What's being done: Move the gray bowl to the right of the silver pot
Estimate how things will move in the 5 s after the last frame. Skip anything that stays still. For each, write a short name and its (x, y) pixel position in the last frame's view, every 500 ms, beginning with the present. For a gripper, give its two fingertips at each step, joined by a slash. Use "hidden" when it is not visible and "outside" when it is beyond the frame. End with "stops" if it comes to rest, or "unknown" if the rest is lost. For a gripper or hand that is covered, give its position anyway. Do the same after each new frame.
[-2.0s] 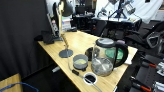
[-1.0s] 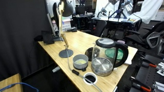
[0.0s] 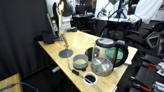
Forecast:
gripper: (129, 14)/(131, 14) (108, 24)/(108, 28) (106, 25)/(105, 29) (103, 27)/(102, 30) (88, 36)/(85, 40) (83, 45)/(80, 50) (85, 49)/(83, 55) (85, 50)/(83, 56) (85, 51)/(83, 57) (84, 53)/(81, 59) (83, 57)/(80, 63)

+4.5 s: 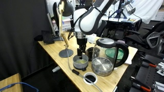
gray bowl: (80, 62) (80, 62) (80, 62) (79, 63) (76, 62) (74, 56) (77, 44) (84, 40) (90, 37) (92, 38) (94, 40)
gripper: (84, 53)/(81, 59) (83, 57)/(80, 62) (81, 58)/(79, 62) (79, 59)/(79, 60) (79, 59)/(79, 59) (77, 52)/(77, 52) (81, 41)/(81, 41) (92, 37)/(92, 37) (95, 36)/(95, 36) (96, 36)/(95, 36) (99, 37)/(99, 37)

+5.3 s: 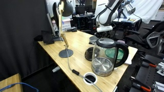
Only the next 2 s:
gray bowl: (95, 41) (94, 43) (94, 44) stops
gripper: (100, 40)/(100, 40) (100, 42)/(99, 42) (100, 41)/(97, 42) (101, 39)/(95, 40) (103, 36)/(95, 37)

